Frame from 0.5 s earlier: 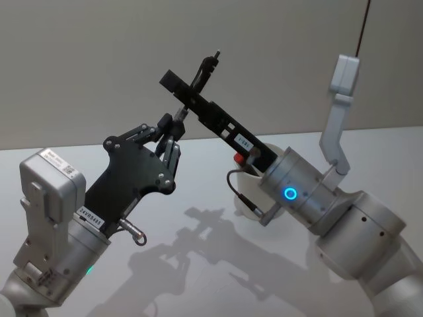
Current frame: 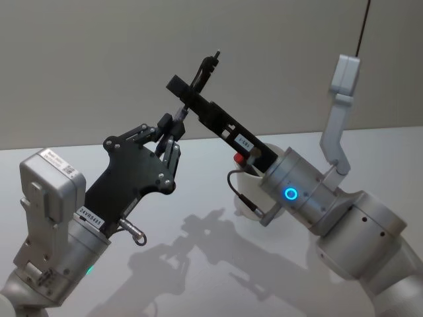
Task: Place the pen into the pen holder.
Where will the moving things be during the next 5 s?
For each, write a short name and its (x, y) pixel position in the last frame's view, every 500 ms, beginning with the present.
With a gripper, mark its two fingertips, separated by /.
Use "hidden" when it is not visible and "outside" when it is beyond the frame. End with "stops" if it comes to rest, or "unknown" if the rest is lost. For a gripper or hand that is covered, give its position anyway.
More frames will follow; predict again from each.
black retractable pen: (186, 108) (186, 108) (186, 108) (186, 108) (207, 69) (243, 41) (278, 43) (309, 51) (329, 66) (316, 80) (284, 90)
robot's left gripper: (172, 120)/(179, 124) (172, 120)/(179, 124) (172, 120)/(179, 124) (163, 110)/(192, 129) (152, 104)/(202, 137) stops
robot's right gripper: (173, 79)/(177, 82) (175, 80)/(177, 82) (175, 80)/(177, 82) (176, 80)/(178, 81) (197, 40)/(199, 42) (238, 4)/(240, 6) (269, 11)/(274, 11) (299, 26)/(305, 26) (321, 46)/(328, 44) (308, 65)/(316, 62) (271, 69)/(278, 65)

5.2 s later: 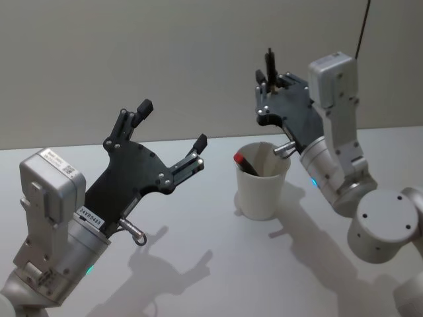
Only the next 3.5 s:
black retractable pen: (272, 94) (267, 126) (261, 158) (258, 177) stops
robot's right gripper: (258, 73)/(265, 69) (249, 89)/(256, 85) (243, 100)/(253, 95) (231, 108)/(262, 92) (232, 104)/(277, 80) (305, 71)/(359, 50) (370, 49)/outside (370, 62)/outside

